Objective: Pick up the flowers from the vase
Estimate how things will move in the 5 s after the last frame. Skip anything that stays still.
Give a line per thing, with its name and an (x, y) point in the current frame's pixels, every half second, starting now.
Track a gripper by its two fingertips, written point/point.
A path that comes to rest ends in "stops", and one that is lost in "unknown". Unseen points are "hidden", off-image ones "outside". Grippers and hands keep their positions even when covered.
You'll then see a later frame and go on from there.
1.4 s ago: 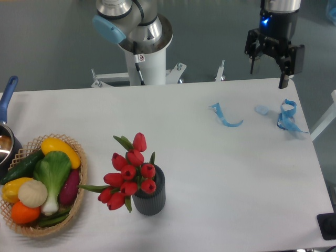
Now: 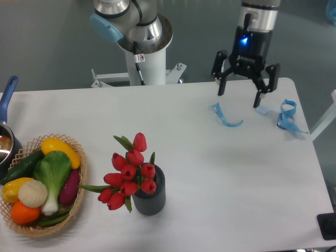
red tulip bouquet: (129, 175) (129, 175) (129, 175) (129, 175) (129, 175) (129, 175) (129, 175) (130, 175) (131, 176) (130, 171) (126, 159)
gripper: (254, 105)/(221, 94) (218, 123)/(187, 109) (188, 148)/(161, 130) (166, 168)/(142, 147) (159, 177)/(136, 155) (156, 184)/(133, 160) (153, 191)/(130, 167) (147, 191)/(131, 174) (148, 190)/(135, 177) (147, 186)/(134, 173) (142, 176)/(127, 162)

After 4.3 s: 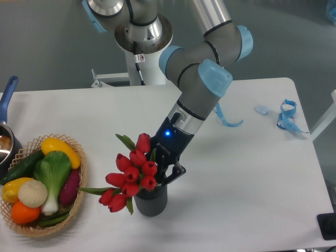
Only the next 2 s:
red tulip bouquet: (131, 176) (128, 164) (125, 152) (126, 131) (129, 108)
gripper: (149, 189)/(136, 176) (145, 180)/(131, 167) (143, 172)/(127, 159) (137, 151)/(120, 138) (134, 130)/(114, 117)

